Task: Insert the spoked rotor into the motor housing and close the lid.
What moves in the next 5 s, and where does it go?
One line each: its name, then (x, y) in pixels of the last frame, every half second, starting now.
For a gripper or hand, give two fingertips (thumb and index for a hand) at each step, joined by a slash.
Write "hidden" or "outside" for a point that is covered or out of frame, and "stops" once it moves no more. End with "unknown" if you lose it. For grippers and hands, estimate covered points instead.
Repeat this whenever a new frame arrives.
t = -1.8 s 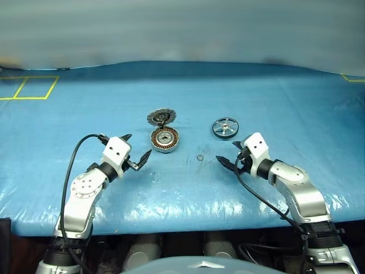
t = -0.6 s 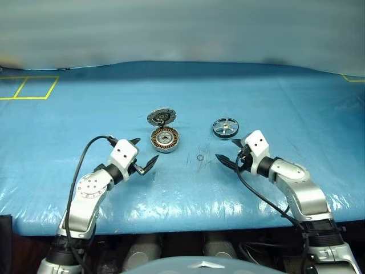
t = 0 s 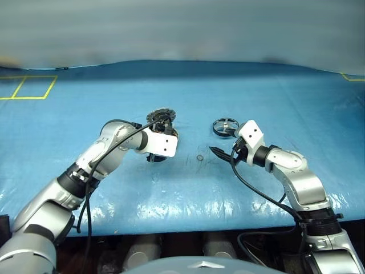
round motor housing with copper coils: (165, 139) (165, 139) (164, 139) (164, 140) (165, 143) (171, 159) (175, 173) (175, 179) (173, 168) (171, 157) (179, 153)
round metal motor lid: (161, 117) (160, 117) (160, 118) (159, 119) (161, 123) (169, 139) (177, 153) (183, 157) (182, 149) (181, 141) (177, 133)
left gripper: (167, 132)/(168, 158) (167, 129)/(160, 154) (167, 130)/(160, 154) (168, 131)/(160, 154) (170, 134)/(161, 158) (176, 150)/(166, 175) (177, 163)/(167, 193) (168, 167)/(166, 203) (171, 157)/(169, 188) (173, 147)/(172, 174) (177, 143)/(187, 168)
right gripper: (225, 130)/(209, 147) (226, 129)/(210, 146) (225, 129)/(209, 147) (224, 129)/(208, 147) (223, 130)/(207, 148) (222, 130)/(206, 147) (219, 136)/(204, 153) (216, 146)/(202, 163) (218, 144)/(204, 160) (221, 141)/(206, 157) (223, 140)/(208, 156)

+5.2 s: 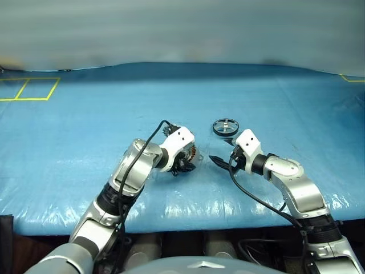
round motor housing with copper coils: (184, 153) (179, 145) (175, 143) (172, 157) (171, 160) (170, 160) (170, 159) (168, 160) stops
round metal motor lid: (176, 132) (166, 124) (160, 121) (170, 135) (170, 138) (169, 138) (170, 137) (168, 137) stops
small metal ring washer: (200, 157) (200, 157) (199, 157) (199, 157) (198, 157) (199, 156) (199, 156) (198, 156) (196, 157) (186, 163) (168, 159)
left gripper: (180, 143)/(196, 167) (172, 137)/(193, 153) (168, 135)/(189, 151) (167, 143)/(180, 160) (169, 154)/(182, 180) (168, 162)/(183, 188) (160, 150)/(173, 175) (157, 153)/(170, 176) (154, 155)/(169, 177) (153, 160)/(168, 182) (153, 160)/(167, 182)
right gripper: (223, 139)/(209, 156) (220, 139)/(205, 155) (212, 139)/(197, 155) (208, 141)/(193, 157) (209, 143)/(195, 159) (216, 145)/(201, 159) (212, 147)/(199, 159) (205, 149)/(195, 158) (196, 155)/(193, 158) (187, 159)/(184, 166) (170, 156)/(167, 163)

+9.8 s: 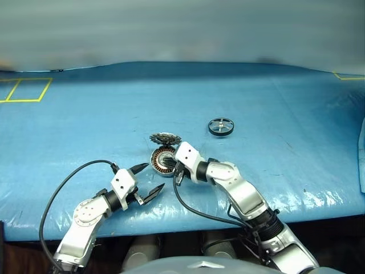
spoked rotor with black rim: (221, 127) (221, 127) (221, 127) (221, 127) (223, 127) (223, 127) (221, 128) (212, 149) (210, 163) stops
right gripper: (164, 159)/(163, 162) (165, 157)/(163, 160) (166, 155)/(164, 158) (169, 153)/(167, 155) (186, 160)/(184, 163) (217, 136)/(215, 140) (230, 124)/(228, 129) (229, 125)/(227, 128) (224, 138)/(221, 146) (221, 152)/(216, 169) (220, 159)/(215, 176)
human hand: outside outside outside outside outside (349, 110)/(339, 98) (270, 115)/(261, 109) (213, 123)/(207, 126) (271, 143)/(260, 141) outside outside

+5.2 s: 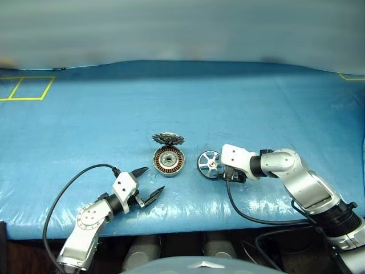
spoked rotor with black rim: (211, 165) (209, 167) (199, 171) (189, 173) (187, 173) (187, 172) (187, 171) (188, 171) (188, 171) (190, 171) (176, 164)
right gripper: (218, 160)/(214, 176) (215, 163)/(211, 176) (204, 166)/(201, 178) (195, 165)/(194, 175) (193, 165)/(192, 175) (193, 165)/(192, 179) (194, 166)/(190, 181) (194, 167)/(189, 182) (193, 167)/(189, 178) (194, 167)/(191, 177) (181, 160)/(178, 172)

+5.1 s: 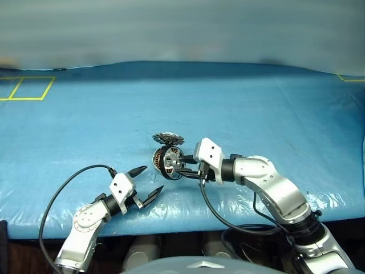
round metal motor lid: (168, 139) (168, 139) (168, 139) (168, 139) (168, 139) (168, 139) (168, 139) (168, 139) (168, 139) (167, 146) (166, 153)
right gripper: (178, 159)/(175, 171) (174, 152)/(172, 163) (175, 152)/(173, 162) (176, 151)/(173, 162) (176, 149)/(172, 162) (172, 152)/(169, 160) (170, 156)/(169, 158) (172, 156)/(171, 159) (175, 152)/(174, 155) (170, 158)/(168, 160) (164, 163)/(163, 165)

